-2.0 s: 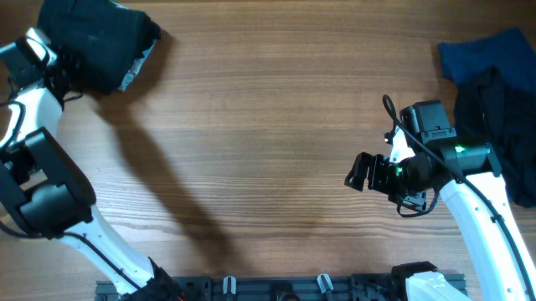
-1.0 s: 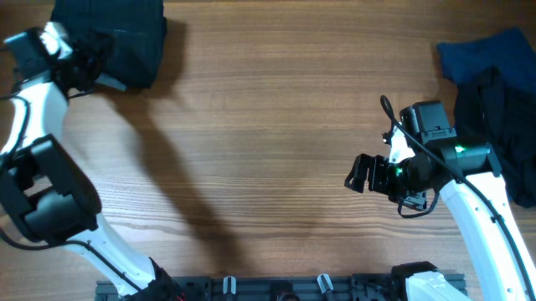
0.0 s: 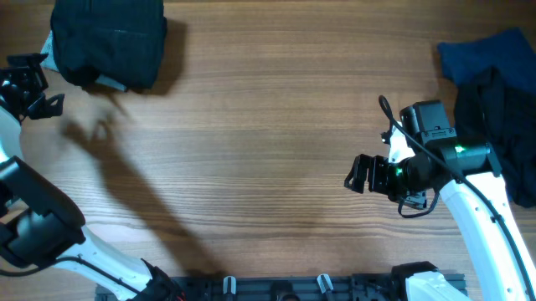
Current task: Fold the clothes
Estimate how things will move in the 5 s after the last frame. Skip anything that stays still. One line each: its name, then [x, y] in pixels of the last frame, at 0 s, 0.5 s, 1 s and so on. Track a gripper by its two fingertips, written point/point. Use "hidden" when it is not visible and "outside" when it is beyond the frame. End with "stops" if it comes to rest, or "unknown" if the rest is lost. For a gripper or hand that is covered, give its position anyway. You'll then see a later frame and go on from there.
folded dark green trousers: [108, 40] [108, 40] [109, 41] [109, 42] [106, 43] [104, 45] [104, 47] stops
robot's left gripper: [62, 94]/[47, 57] [83, 94]/[64, 58] [87, 83]/[72, 59] [73, 69]/[73, 69] [56, 55]/[56, 55] [53, 70]/[54, 68] [45, 91]/[65, 60] [66, 78]/[75, 56] outside outside [72, 44]/[99, 19]

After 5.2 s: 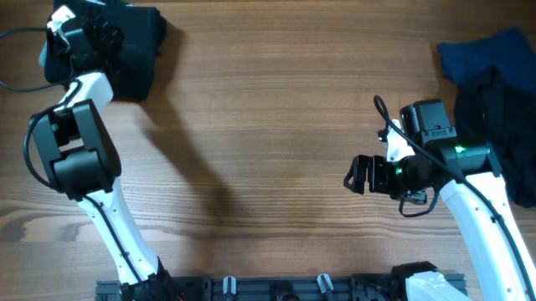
robot's left gripper: [72, 44]/[100, 21] outside [103, 24]/[134, 6] [90, 6]/outside [41, 7]/outside [57, 40]/[86, 18] outside [126, 39]/[157, 24] [108, 9]/outside [61, 14]/outside [86, 154]/[129, 128]
robot's right gripper: [349, 182]/[390, 190] [349, 182]/[390, 190] [349, 182]/[390, 190] [349, 183]/[390, 191] [349, 182]/[390, 190] [349, 181]/[390, 191] [350, 185]/[391, 194] [350, 185]/[391, 194] [350, 184]/[391, 193] [350, 187]/[391, 197] [360, 211]/[400, 212]

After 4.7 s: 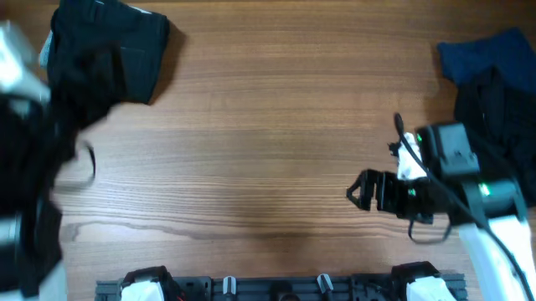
robot's left gripper: [69, 83]/[112, 55] [95, 176]/[138, 148] [90, 243]/[141, 234] [89, 256]/[142, 250] stops
robot's right gripper: [353, 195]/[393, 204] [370, 216]/[410, 211] [403, 240]/[448, 228] [415, 236]/[464, 229] [412, 244]/[460, 239] [421, 225]/[472, 221] [403, 173]/[454, 168] [380, 161]/[426, 151] [371, 157]/[415, 145] [375, 154]/[419, 145] [379, 155]/[422, 152]

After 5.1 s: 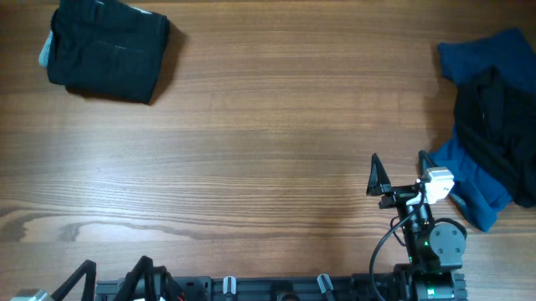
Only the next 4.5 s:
robot's left gripper: [89, 256]/[142, 250] [89, 256]/[142, 250] [91, 255]/[143, 249] [134, 170]/[178, 180] [148, 159]/[187, 164] [144, 157]/[185, 159] stops

